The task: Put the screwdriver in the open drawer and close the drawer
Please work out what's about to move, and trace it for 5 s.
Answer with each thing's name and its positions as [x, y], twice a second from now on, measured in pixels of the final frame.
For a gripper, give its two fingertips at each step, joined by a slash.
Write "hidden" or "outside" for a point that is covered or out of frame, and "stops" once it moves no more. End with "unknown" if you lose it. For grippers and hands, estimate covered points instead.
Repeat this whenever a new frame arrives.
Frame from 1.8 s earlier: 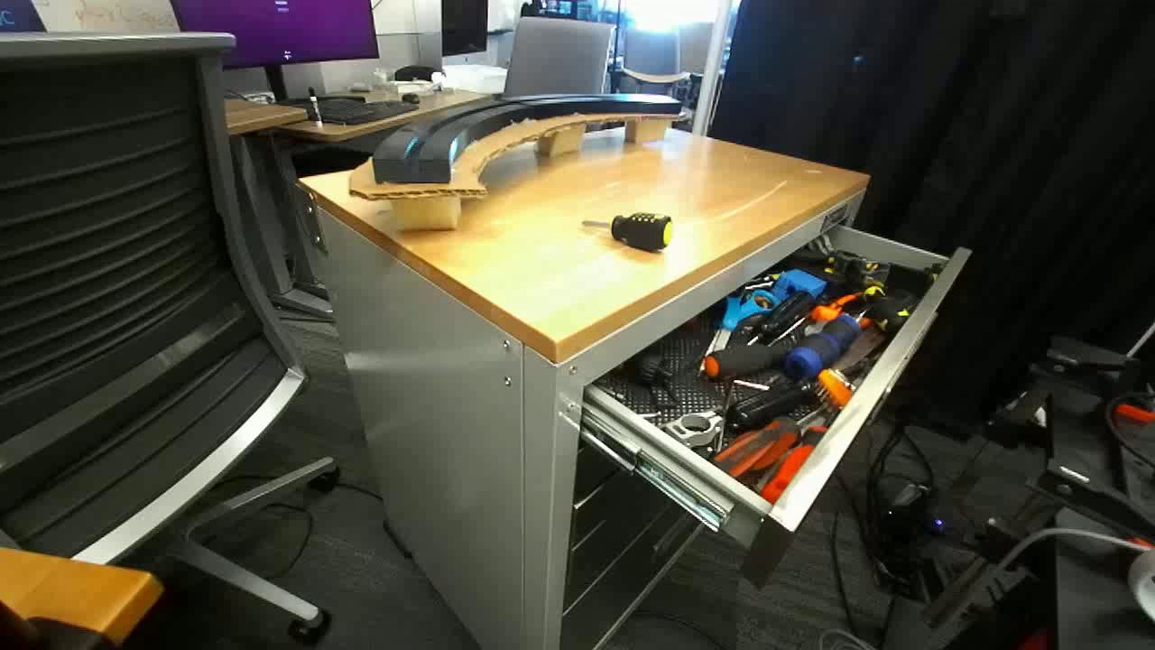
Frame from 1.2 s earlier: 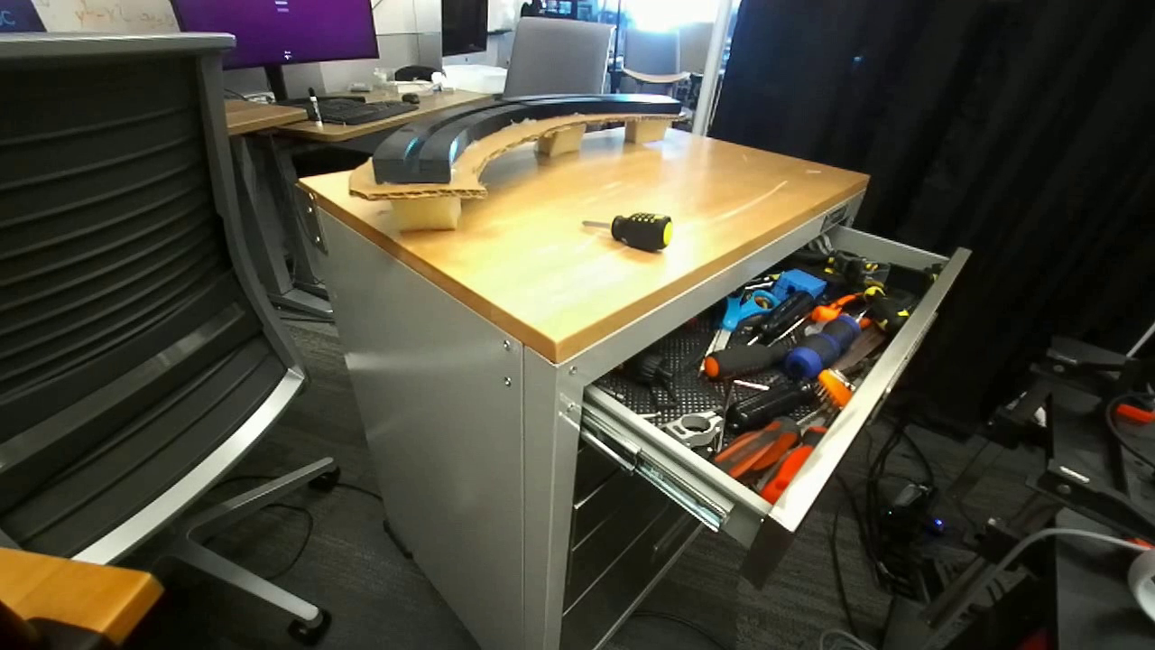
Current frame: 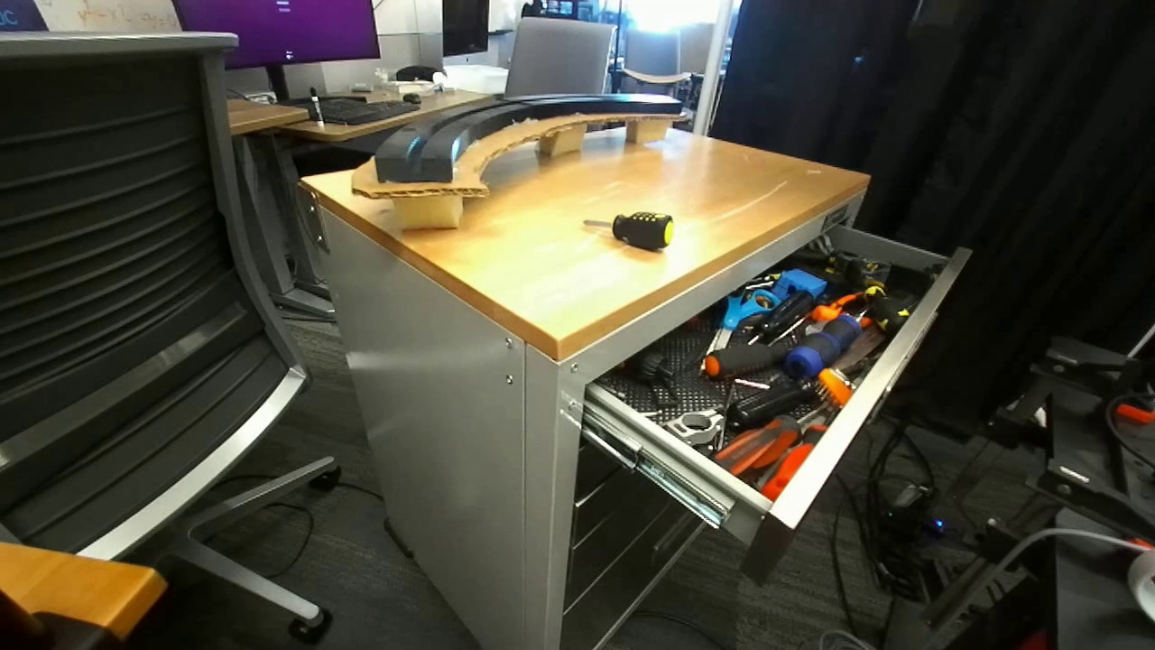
stubby black and yellow screwdriver: [637, 229] [637, 229] [637, 229] [637, 229] [637, 229] [634, 238] [627, 256] [624, 255] [628, 255] [643, 257] [688, 281]
gripper: [920, 38]/[929, 31] [912, 53]/[899, 70] [844, 144]/[820, 158] [753, 220]/[722, 234] [672, 194]/[642, 225] [670, 191]/[649, 221] [682, 252]/[647, 286] [671, 249]/[637, 280] [656, 238]/[620, 269] [635, 247]/[613, 268] [721, 243]/[714, 256]

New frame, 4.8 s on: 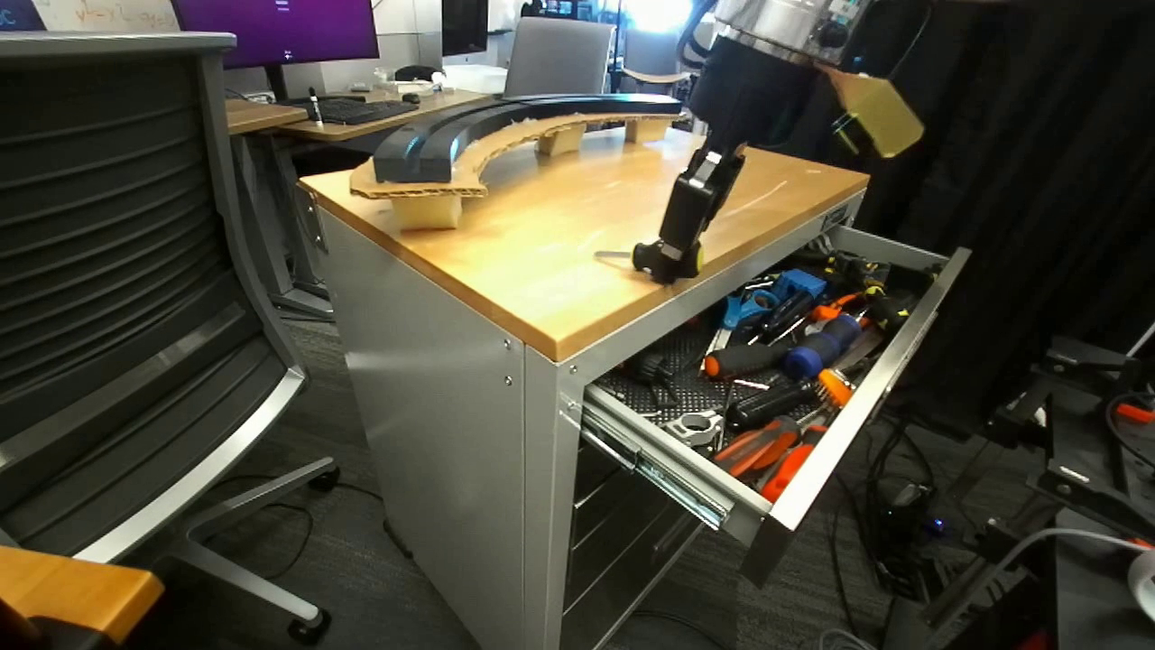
stubby black and yellow screwdriver: [661, 260] [728, 313] [796, 367] [782, 370] [768, 373] [754, 376] [754, 376] [746, 372] [724, 361] [697, 346] [688, 341]
metal tool drawer with black front: [787, 374] [787, 374] [787, 374] [787, 374] [787, 374] [787, 374] [787, 374] [777, 370] [758, 363] [736, 354] [727, 350]
gripper: [668, 265]/[658, 278] [772, 195]/[768, 205] [833, 189]/[831, 206] [940, 175]/[939, 204] [1065, 231]/[1058, 279] [1034, 312]/[1022, 345] [957, 359]/[956, 363] [907, 370]/[907, 373] [878, 362]/[878, 366] [832, 367]/[832, 372] [767, 433]/[767, 439]

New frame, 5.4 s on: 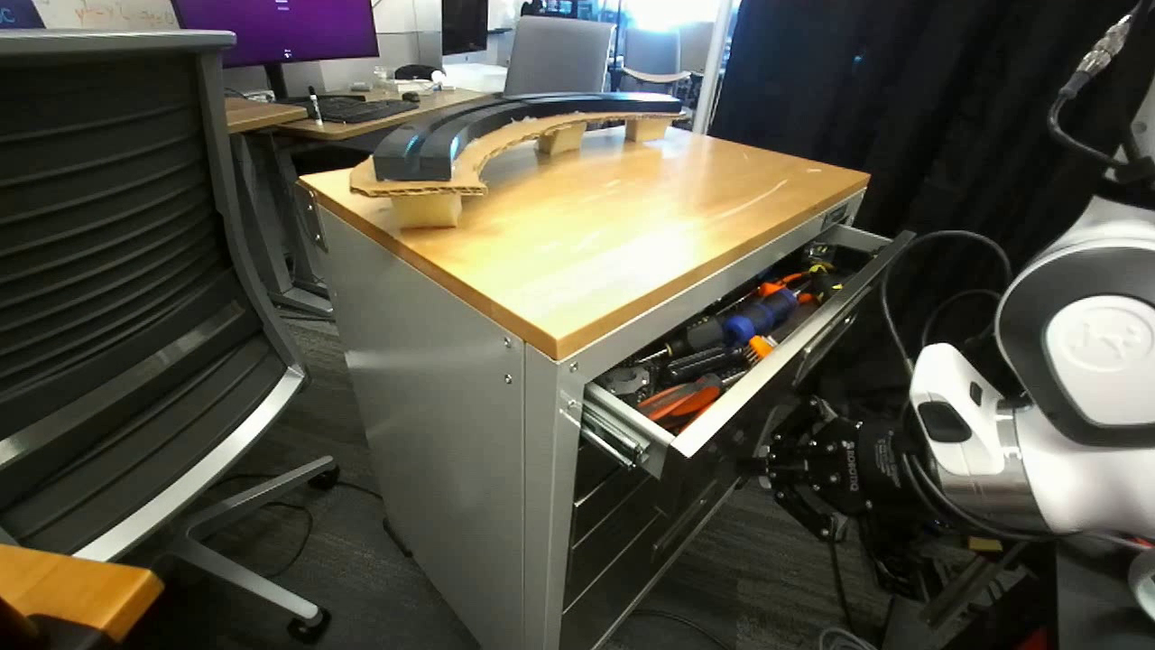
metal tool drawer with black front: [727, 350] [727, 350] [719, 348] [710, 345] [707, 343] [704, 342] [702, 341] [690, 338] stops
gripper: [740, 473]/[740, 479] [782, 451]/[782, 457] [787, 412]/[787, 416] [754, 413]/[754, 417] [713, 447]/[713, 452] [684, 458]/[683, 463] [695, 461]/[694, 465] [674, 409]/[672, 413] [682, 402]/[679, 409] [791, 301]/[789, 308] [904, 171]/[902, 186]

